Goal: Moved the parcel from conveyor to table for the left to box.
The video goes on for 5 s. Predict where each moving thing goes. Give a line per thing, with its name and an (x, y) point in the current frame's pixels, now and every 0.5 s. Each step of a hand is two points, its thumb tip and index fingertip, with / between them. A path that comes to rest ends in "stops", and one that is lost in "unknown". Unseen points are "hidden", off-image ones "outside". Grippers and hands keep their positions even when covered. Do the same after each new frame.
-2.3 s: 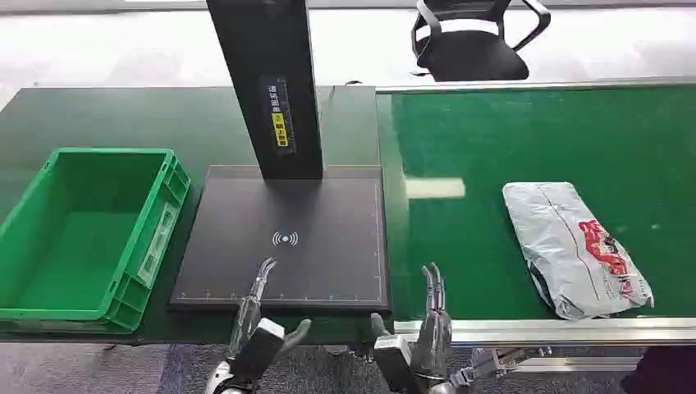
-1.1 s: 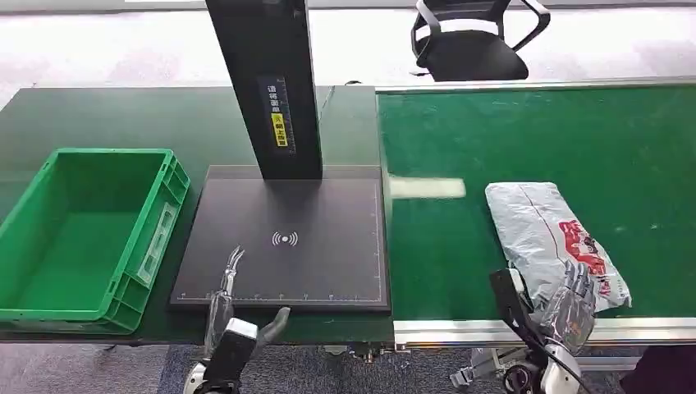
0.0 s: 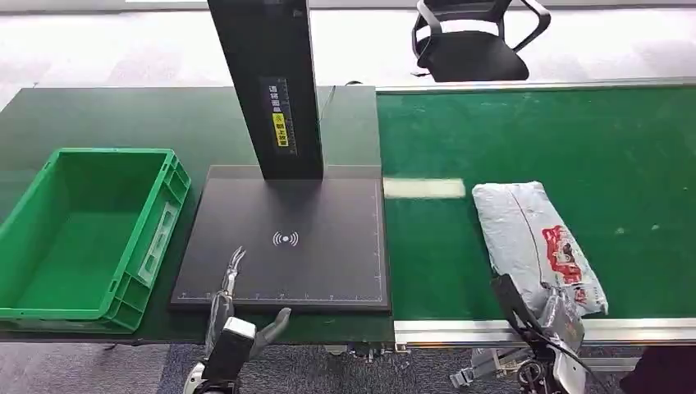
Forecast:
grey plastic parcel with red print: (537, 249) (534, 256) (575, 285) (519, 187) (421, 107) (392, 106) (318, 187) (281, 211) (257, 217) (246, 219) (245, 219)
left robot hand: (288, 310)/(245, 249) (288, 310)/(245, 250) (286, 310)/(242, 250) (292, 308)/(250, 249) (299, 305)/(259, 246) (301, 305)/(262, 246) (296, 304)/(255, 246) (267, 296)/(201, 242) (232, 287)/(136, 238) (250, 285)/(169, 234) (303, 289)/(266, 230)
right robot hand: (524, 296)/(547, 284) (533, 296)/(555, 287) (587, 289)/(625, 277) (558, 190)/(594, 155) (454, 91)/(482, 49) (415, 84)/(437, 41) (305, 178)/(306, 146) (297, 195)/(316, 150) (321, 187)/(367, 123) (353, 199)/(418, 129) (390, 225)/(469, 157)

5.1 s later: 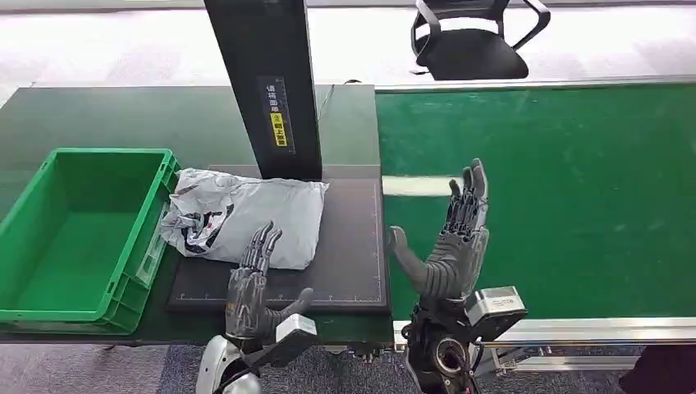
grey plastic parcel with red print: (245, 219) (245, 219) (244, 219) (231, 214) (228, 214) (230, 211) (225, 221) (175, 214) (97, 183) (58, 157) (71, 177)
left robot hand: (310, 290)/(280, 230) (320, 286)/(301, 226) (316, 263)/(310, 206) (299, 251)/(293, 199) (294, 253)/(287, 204) (285, 251)/(282, 221) (274, 252)/(277, 231) (184, 239)/(178, 218) (42, 207)/(22, 185) (11, 136)/(21, 119) (56, 142)/(18, 125)
right robot hand: (395, 229)/(476, 161) (389, 232)/(468, 161) (384, 248)/(456, 173) (382, 252)/(453, 176) (381, 257)/(449, 180) (381, 257)/(450, 181) (381, 257)/(448, 181) (388, 269)/(455, 196) (403, 289)/(471, 222) (403, 296)/(472, 225) (404, 296)/(475, 223)

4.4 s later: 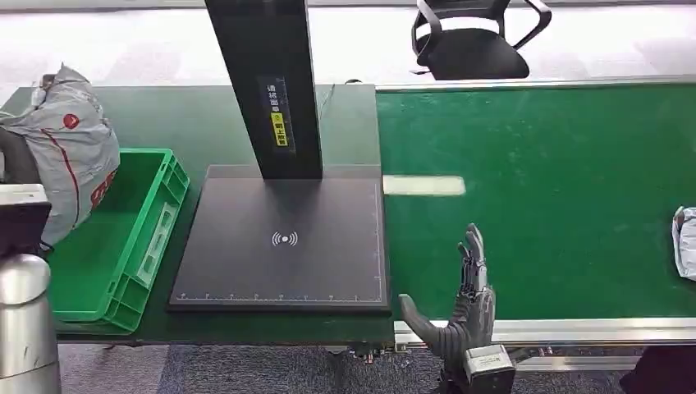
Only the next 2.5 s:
grey plastic parcel with red print: (57, 155) (67, 174) (90, 193) (109, 209) stops
white plastic parcel with red logo: (687, 244) (684, 244) (681, 245) (678, 246) (673, 247) (670, 248)
left robot hand: (5, 135)/(22, 118) (50, 139)/(15, 126) (92, 160)/(35, 116) (132, 189)/(51, 118) (165, 244)/(64, 171) (214, 302)/(125, 223)
right robot hand: (403, 296)/(472, 225) (403, 296)/(474, 223) (408, 294)/(478, 223) (412, 291)/(484, 222) (415, 288)/(490, 222) (414, 285)/(489, 219)

